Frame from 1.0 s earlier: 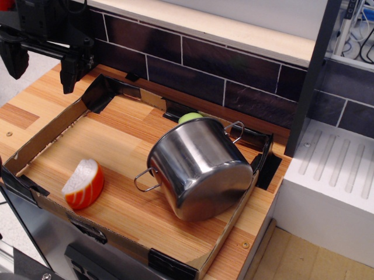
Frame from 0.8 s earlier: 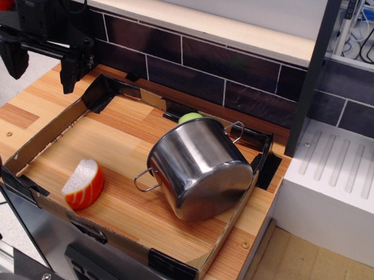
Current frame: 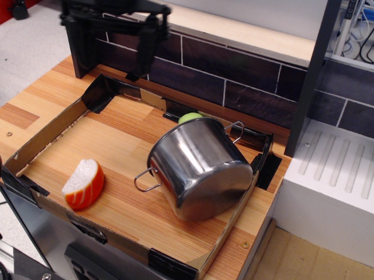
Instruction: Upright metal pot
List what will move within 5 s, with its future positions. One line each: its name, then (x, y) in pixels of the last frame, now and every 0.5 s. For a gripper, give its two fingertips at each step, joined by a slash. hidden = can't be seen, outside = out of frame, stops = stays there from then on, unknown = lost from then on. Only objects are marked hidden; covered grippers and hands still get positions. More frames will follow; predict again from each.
metal pot: (199, 168) (199, 168) (199, 168) (199, 168) (199, 168) (198, 176) (192, 190) (184, 184) (181, 161) (172, 150) (175, 151)
black robot gripper: (85, 63)/(142, 76) (162, 94)/(217, 107) (195, 117)/(247, 129) (196, 132)/(248, 146) (196, 141)/(247, 155) (210, 150)/(239, 158) (202, 162)/(230, 171) (194, 148)/(221, 160) (193, 123)/(217, 134) (187, 115)/(212, 127) (192, 123)/(222, 139)

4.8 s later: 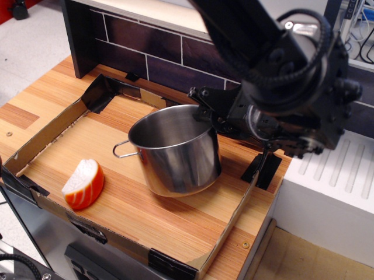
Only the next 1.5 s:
black robot gripper: (195, 117)/(219, 131) (188, 132)/(226, 151) (194, 122)/(246, 142) (190, 72)/(252, 84)

